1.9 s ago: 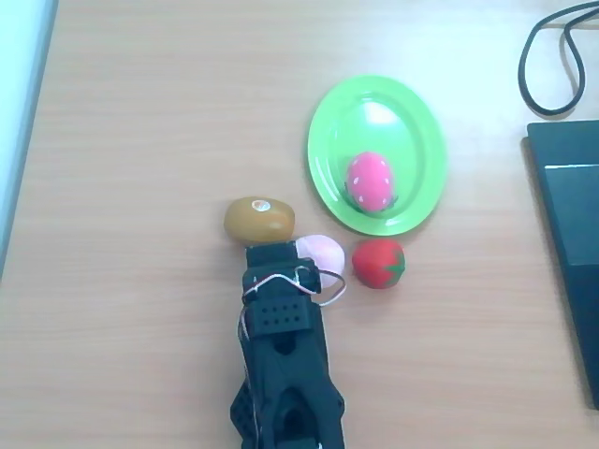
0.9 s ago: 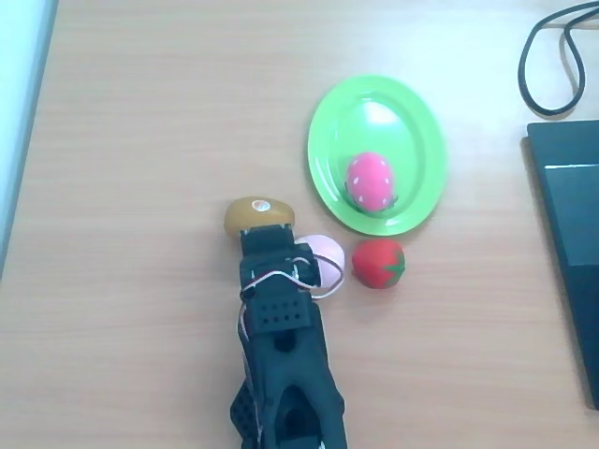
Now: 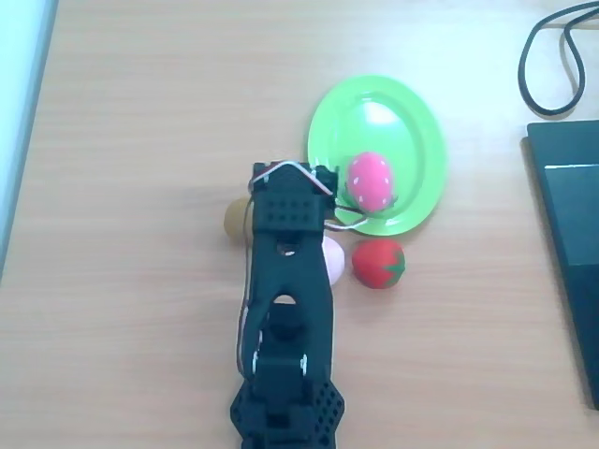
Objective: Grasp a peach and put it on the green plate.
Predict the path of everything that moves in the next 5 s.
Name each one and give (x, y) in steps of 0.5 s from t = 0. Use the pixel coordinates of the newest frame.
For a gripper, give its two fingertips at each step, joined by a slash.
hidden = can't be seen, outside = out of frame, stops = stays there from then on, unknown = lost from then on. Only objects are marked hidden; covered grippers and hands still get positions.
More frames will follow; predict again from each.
black robot gripper: (288, 252)/(288, 259) (294, 241)/(292, 259) (303, 227)/(297, 263) (312, 216)/(302, 269) (315, 216)/(303, 270) (323, 222)/(306, 276) (325, 226)/(307, 279) (325, 229)/(308, 281) (325, 232)/(308, 283) stops

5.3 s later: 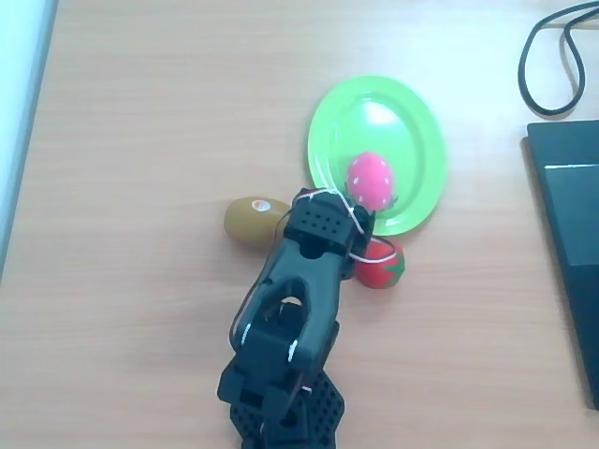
black robot gripper: (323, 233)/(308, 278) (325, 216)/(311, 262) (340, 172)/(328, 218) (355, 128)/(344, 174) (372, 99)/(361, 144) (381, 91)/(370, 137) (383, 93)/(371, 139) (383, 95)/(372, 141) (385, 89)/(372, 142) (386, 85)/(372, 142) (380, 83)/(367, 140)

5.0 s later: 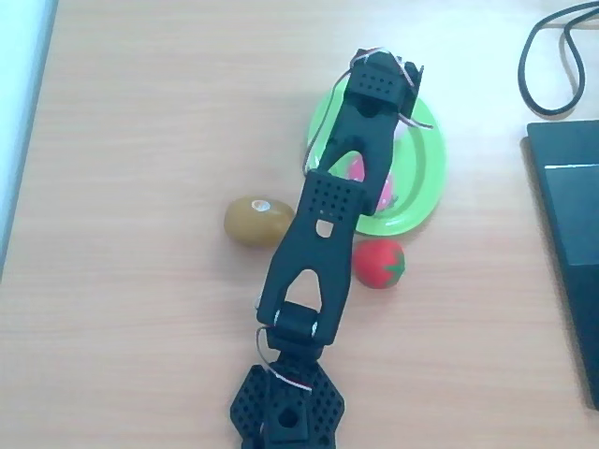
black robot gripper: (380, 83)/(367, 140) (370, 77)/(358, 135) (350, 62)/(341, 121) (331, 73)/(324, 129) (312, 85)/(308, 137) (293, 96)/(291, 146) (270, 140)/(272, 176) (263, 193)/(266, 215) (261, 200)/(263, 213) (255, 190)/(257, 198) (255, 228)/(257, 235)

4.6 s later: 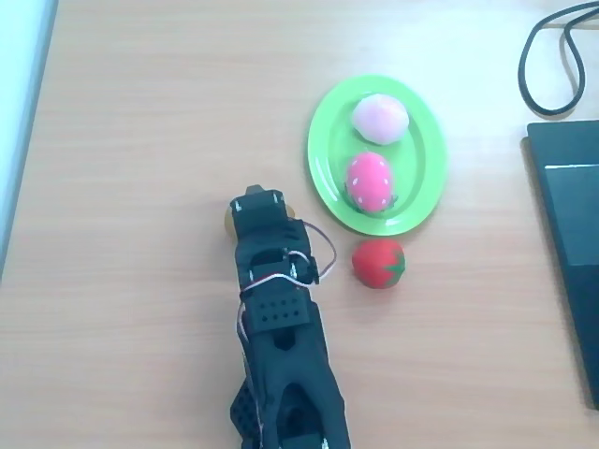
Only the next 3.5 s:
black robot gripper: (254, 187)/(256, 195) (256, 238)/(257, 245) (265, 267)/(267, 274) (275, 295)/(276, 303) (278, 302)/(279, 310) stops

